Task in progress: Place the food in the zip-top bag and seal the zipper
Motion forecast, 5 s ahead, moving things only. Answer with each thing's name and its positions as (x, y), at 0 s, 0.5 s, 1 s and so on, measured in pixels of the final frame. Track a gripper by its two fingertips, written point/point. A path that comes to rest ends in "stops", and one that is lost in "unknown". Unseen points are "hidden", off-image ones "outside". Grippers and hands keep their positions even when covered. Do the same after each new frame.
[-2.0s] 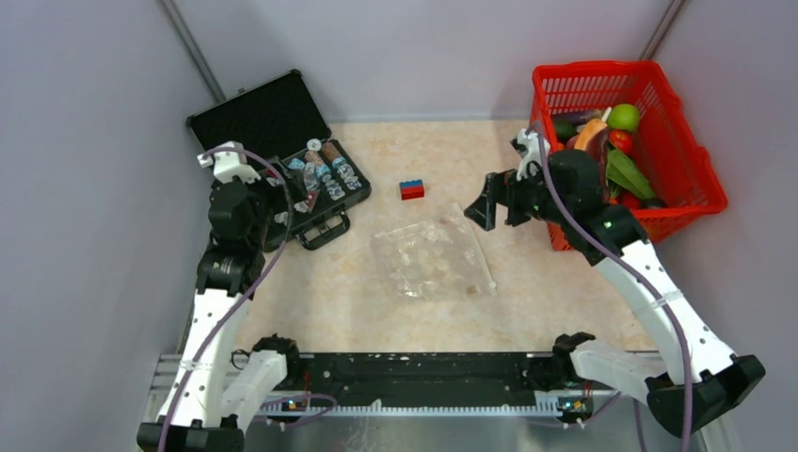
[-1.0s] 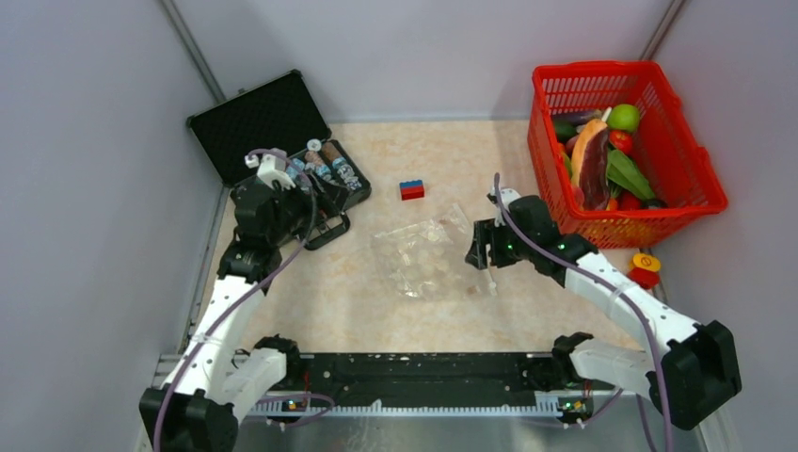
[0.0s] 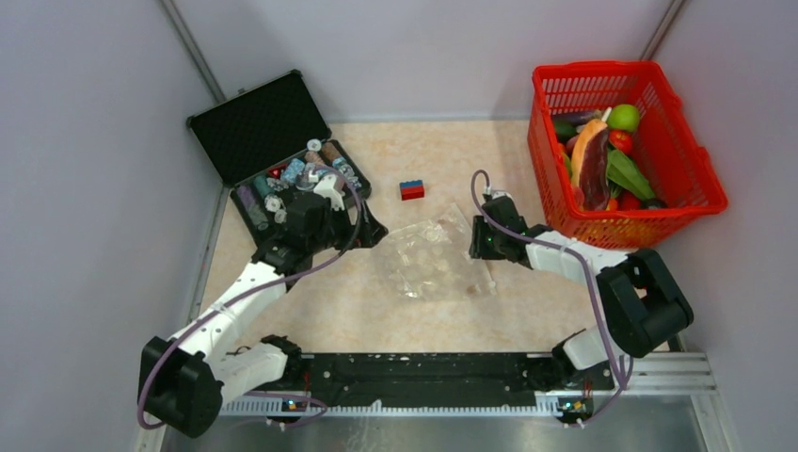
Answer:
clear zip-top bag: (433, 256) (433, 256) (431, 253) (421, 257) (417, 261) (416, 262) (412, 263) (411, 263) (411, 265) (412, 263) (417, 255)
robot's left gripper: (357, 232)/(386, 230) (361, 225)/(390, 225) (362, 225)/(391, 226) (370, 229)/(398, 230) (375, 237)/(402, 239) (362, 264)/(389, 266) (365, 271)/(380, 272) (366, 270)/(378, 270) (368, 270)/(379, 271) (367, 269)/(379, 270) (366, 231)/(392, 232)
robot's right gripper: (471, 251)/(482, 251) (478, 259)/(480, 259) (474, 249)/(475, 249) (463, 255)/(466, 255) (461, 263)/(465, 263) (459, 266)/(461, 266) (455, 266)/(456, 266) (451, 264)/(451, 264) (448, 269)/(451, 270) (449, 266)/(449, 266) (456, 258)/(457, 257)

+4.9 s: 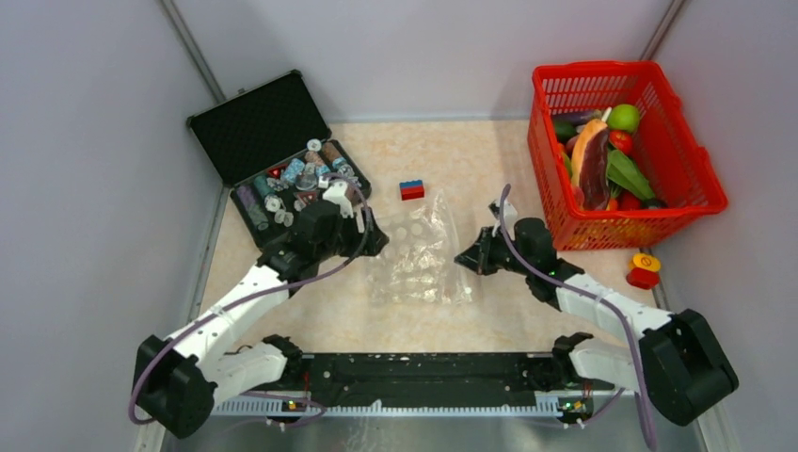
clear zip-top bag: (418, 255) (416, 254) (414, 253) (413, 252) (412, 250) (413, 253) (408, 250) (403, 245) (405, 242) stops
robot's left gripper: (362, 239)/(388, 239) (416, 217)/(442, 220) (425, 222)/(449, 223) (433, 224)/(454, 225) (435, 223)/(449, 224) (439, 226)/(443, 227) (441, 227)/(441, 227) (438, 228)/(438, 228) (440, 231)/(440, 231) (428, 236)/(440, 239) (432, 235)/(445, 238)
robot's right gripper: (456, 258)/(456, 258) (456, 254)/(456, 254) (449, 253)/(450, 252) (448, 254)/(448, 253) (446, 250)/(447, 249) (446, 250)/(447, 250) (446, 249)/(451, 247) (445, 244)/(453, 242) (442, 243)/(443, 243) stops

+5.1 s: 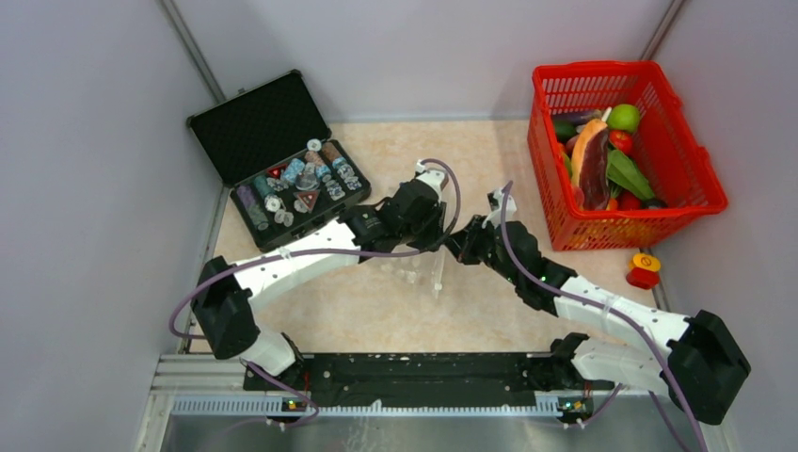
clear zip-top bag: (408, 237) (407, 235) (407, 236) (404, 234) (400, 227) (398, 225) (396, 226) (397, 230) (407, 241) stops
robot's left gripper: (434, 237)/(443, 239) (425, 233)/(433, 235) (438, 241)/(440, 241) (430, 236)/(430, 236) (409, 218)/(409, 218) (402, 218)/(402, 218) (410, 226)/(410, 226) (412, 218)/(412, 218) (422, 233)/(429, 236) (429, 237)/(440, 243) (420, 246)/(428, 250)
robot's right gripper: (443, 238)/(443, 238) (443, 238)/(444, 238) (444, 237)/(445, 238) (448, 239)/(448, 239) (459, 243)/(460, 243) (458, 236)/(459, 236) (441, 242)/(442, 242) stops

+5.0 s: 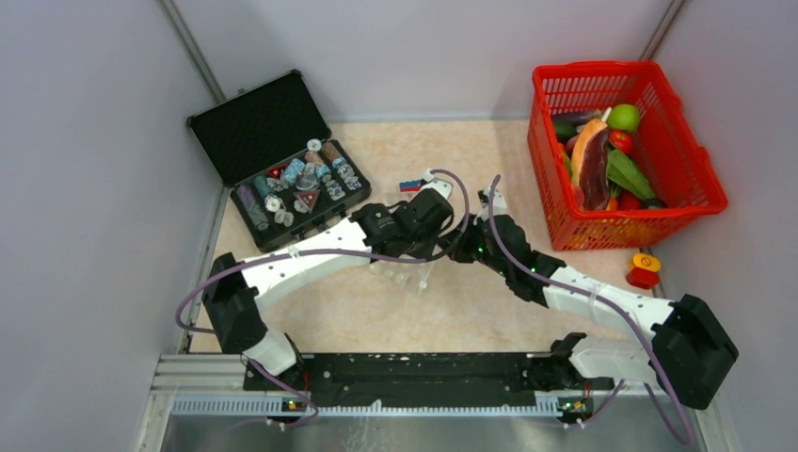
robot's left gripper: (420, 245)/(428, 248) (422, 235)/(429, 238) (428, 239)/(439, 244) (423, 239)/(432, 243) (424, 239)/(427, 241) (406, 229)/(406, 229) (405, 225)/(405, 225) (406, 225)/(406, 225) (413, 227)/(413, 227) (415, 233)/(415, 233) (418, 232)/(418, 232)
robot's right gripper: (437, 239)/(438, 239) (437, 239)/(437, 239) (437, 239)/(437, 239) (437, 238)/(437, 238) (437, 238)/(438, 238) (449, 245)/(449, 245) (447, 239)/(449, 239) (444, 225)/(459, 224) (564, 118)/(584, 126) (608, 130)/(627, 142) (630, 130)/(650, 144)

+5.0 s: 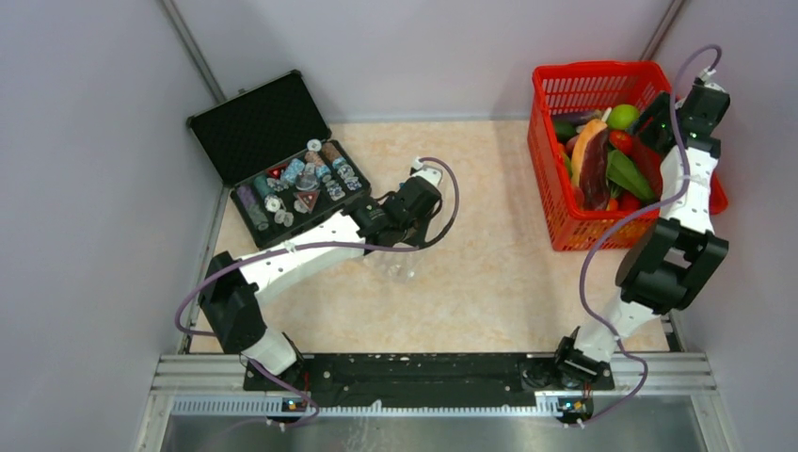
green apple: (623, 119) (622, 119) (622, 119) (621, 120) (619, 118) (615, 113) (587, 125) (505, 173) (462, 200) (440, 215) (445, 229)
robot's right gripper: (629, 128)/(650, 142) (615, 109)/(645, 122) (617, 101)/(644, 113) (613, 112)/(637, 123) (613, 119)/(628, 125) (612, 108)/(631, 115) (616, 90)/(636, 97) (503, 172)/(515, 173) (451, 215)/(462, 215) (443, 210)/(454, 211) (446, 224)/(459, 225)

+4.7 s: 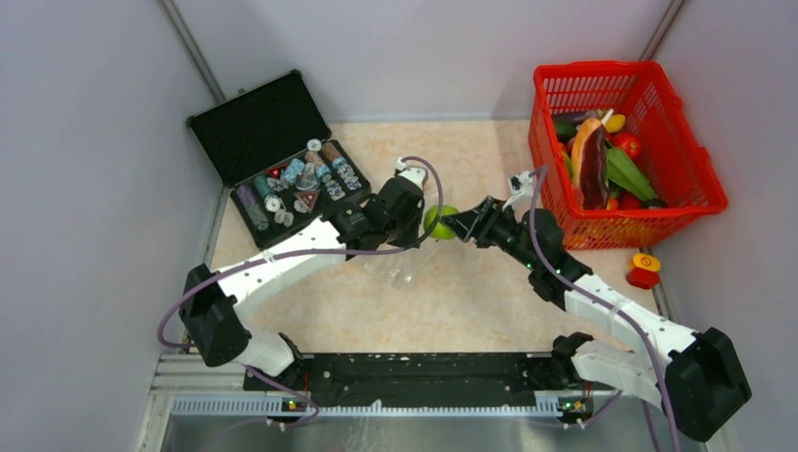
green apple: (441, 222) (439, 231) (420, 234) (402, 237) stops
robot's left gripper: (417, 236)/(417, 236) (420, 230)/(420, 230) (419, 225)/(419, 225) (407, 215)/(407, 215) (408, 219)/(408, 219) (409, 221)/(409, 221) (405, 224)/(405, 224) stops
robot's right gripper: (444, 218)/(456, 219) (444, 230)/(459, 229) (436, 227)/(457, 224) (452, 200)/(475, 194) (562, 137)/(594, 146) (590, 167)/(617, 181) (580, 184)/(607, 194) (571, 204)/(593, 211) (560, 206)/(586, 212) (562, 215)/(589, 222) (564, 215)/(582, 219)

